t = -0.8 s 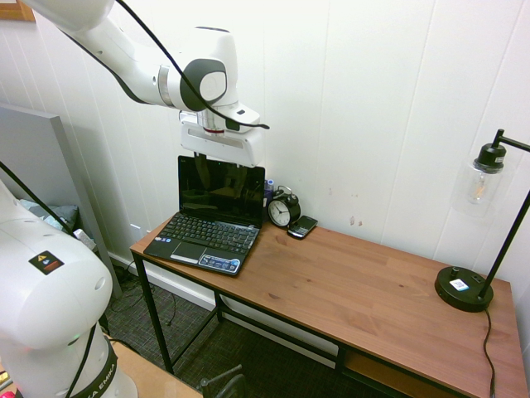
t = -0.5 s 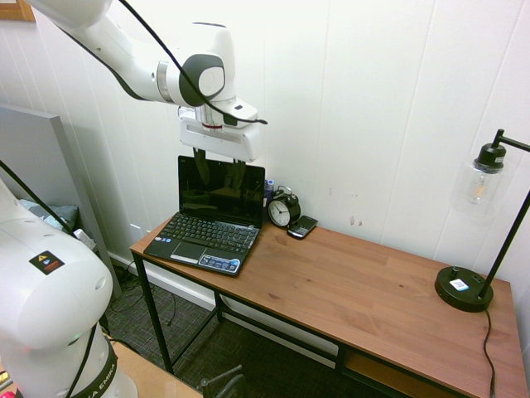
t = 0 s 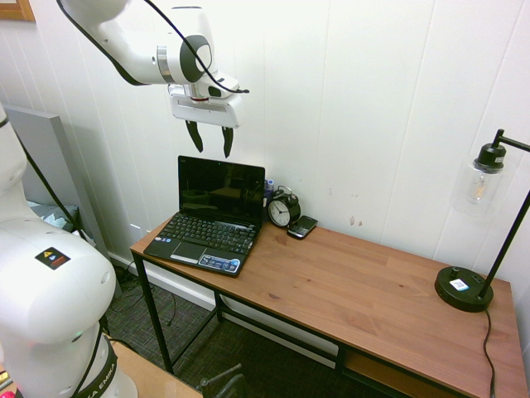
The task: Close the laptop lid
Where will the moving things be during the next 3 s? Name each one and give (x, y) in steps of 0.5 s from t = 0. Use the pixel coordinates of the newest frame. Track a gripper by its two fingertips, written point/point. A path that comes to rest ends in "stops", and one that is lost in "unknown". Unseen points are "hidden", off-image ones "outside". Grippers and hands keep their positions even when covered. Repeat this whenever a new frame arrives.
black laptop: (210, 216) (210, 216) (210, 216) (210, 216) (209, 216) (207, 226) (204, 238)
gripper: (228, 156)/(204, 151) (232, 154)/(211, 150) (234, 160)/(217, 156) (230, 162)/(220, 160) (222, 167)/(220, 167) (213, 174)/(213, 174) (200, 206)/(200, 206)

